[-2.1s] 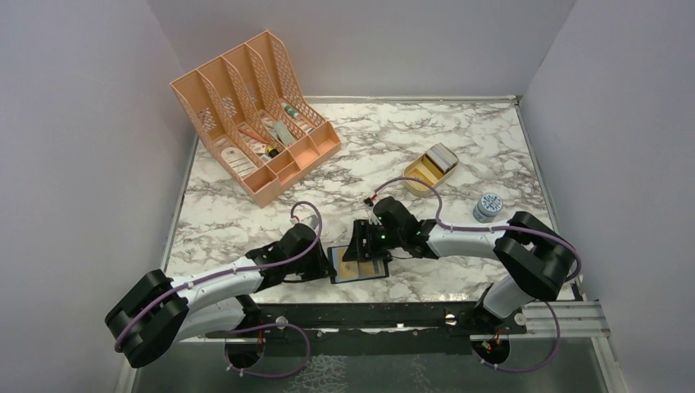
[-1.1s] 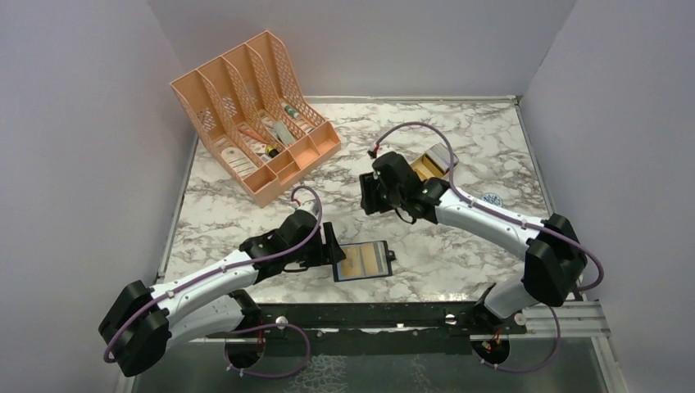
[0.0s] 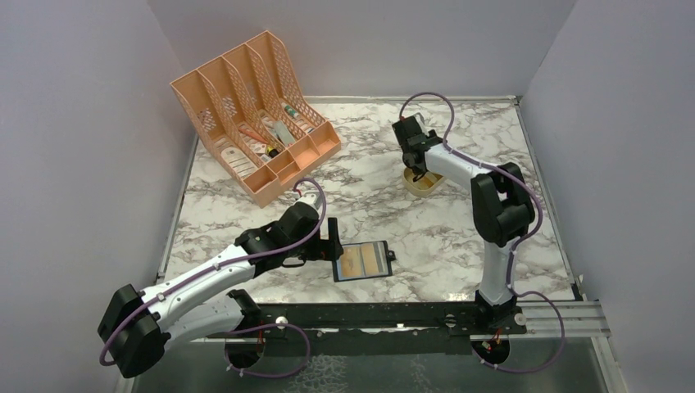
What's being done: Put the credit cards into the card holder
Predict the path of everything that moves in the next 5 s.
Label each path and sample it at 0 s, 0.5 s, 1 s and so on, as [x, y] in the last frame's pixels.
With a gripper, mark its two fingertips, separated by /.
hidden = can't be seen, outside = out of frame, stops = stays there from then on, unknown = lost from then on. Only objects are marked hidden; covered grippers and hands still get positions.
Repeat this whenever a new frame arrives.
gold credit card with black stripe: hidden hidden hidden hidden [429, 174] [412, 184] [391, 202] [374, 224] [370, 230] [367, 236] [358, 245]
robot's left gripper: [312, 248]/[341, 250] [312, 248]/[341, 250] [312, 248]/[341, 249] [312, 248]/[341, 250] [312, 248]/[341, 249] [316, 244]/[343, 243] [336, 235]/[352, 232] [351, 227]/[358, 225] [358, 225]/[362, 224] [360, 227]/[360, 227] [351, 239]/[351, 239]
robot's right gripper: [432, 165]/[445, 159] [437, 163]/[447, 158] [438, 162]/[444, 159] [439, 161]/[443, 159] [438, 159]/[439, 159] [427, 166]/[428, 166] [397, 204]/[398, 204] [385, 228]/[386, 228] [381, 230]/[381, 230] [381, 234]/[381, 234] [384, 236]/[394, 238]

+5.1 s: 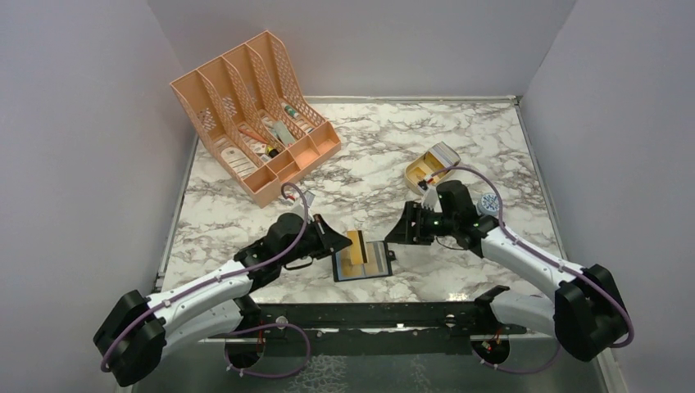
gold credit card with black stripe: [356, 248] [351, 257] stops
robot's left gripper: [350, 240]/[350, 240] [349, 250]/[349, 250] stops
robot's right gripper: [386, 239]/[397, 241] [380, 252]/[395, 250] [387, 255]/[395, 254] [388, 255]/[394, 254] [388, 256]/[394, 254] stops

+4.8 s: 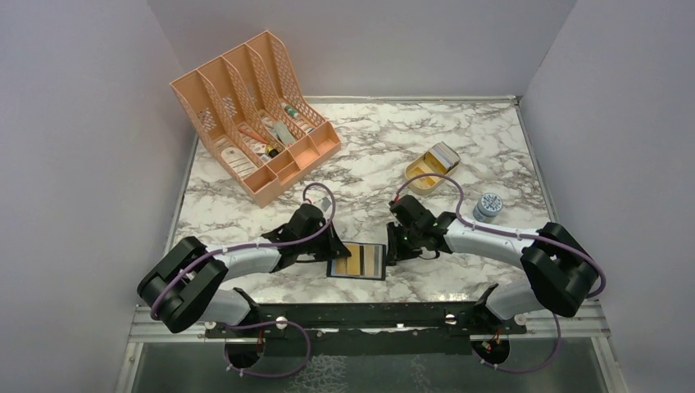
robot's left gripper: [350, 253]/[350, 253] [350, 257]/[350, 257] [355, 256]/[355, 256] [351, 252]/[351, 252] [352, 254]/[352, 254] [353, 255]/[361, 252] [354, 257]/[362, 254] [360, 258]/[366, 256] [353, 256]/[369, 254] [322, 250]/[343, 246] [328, 255]/[347, 250]

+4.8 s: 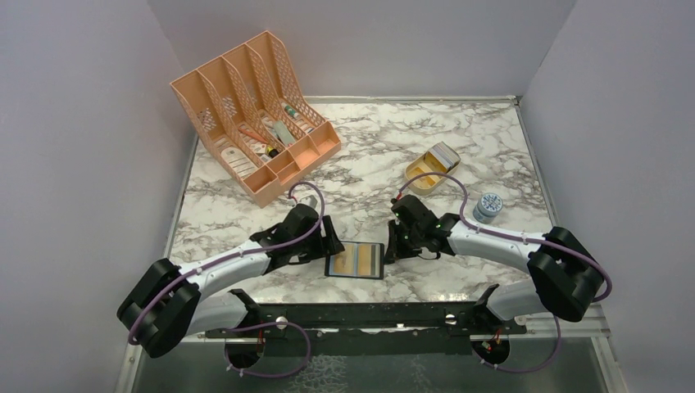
black card holder wallet: [354, 259] [359, 259] [366, 259] [370, 258] stops
robot's left gripper: [323, 253]/[343, 248] [336, 257]/[353, 250] [351, 250]/[363, 244] [365, 254]/[373, 252] stops

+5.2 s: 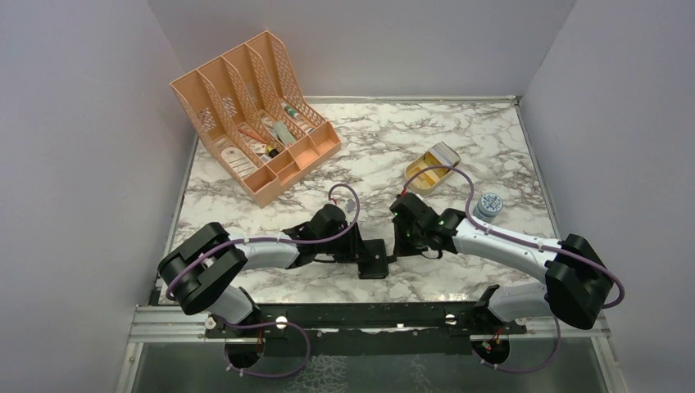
robot's right gripper: [395, 252]/[398, 252] [396, 254]/[399, 254] [393, 253]/[394, 253] [382, 254]/[383, 254] [380, 255]/[381, 255] stops

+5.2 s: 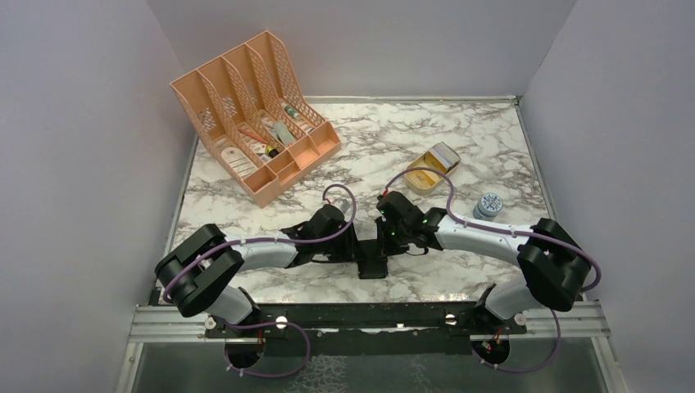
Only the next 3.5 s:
robot's left gripper: [359, 258]/[366, 257] [359, 258]/[366, 257] [359, 258]/[366, 257] [359, 258]/[365, 257] [353, 254]/[360, 252] [344, 233]/[367, 233] [318, 204]/[346, 208] [307, 209]/[335, 212]
robot's right gripper: [375, 255]/[376, 255] [374, 255]/[375, 255] [373, 256]/[374, 255] [371, 256]/[372, 256] [371, 251]/[378, 250] [373, 236]/[385, 234] [394, 216]/[420, 214] [407, 213]/[432, 214]

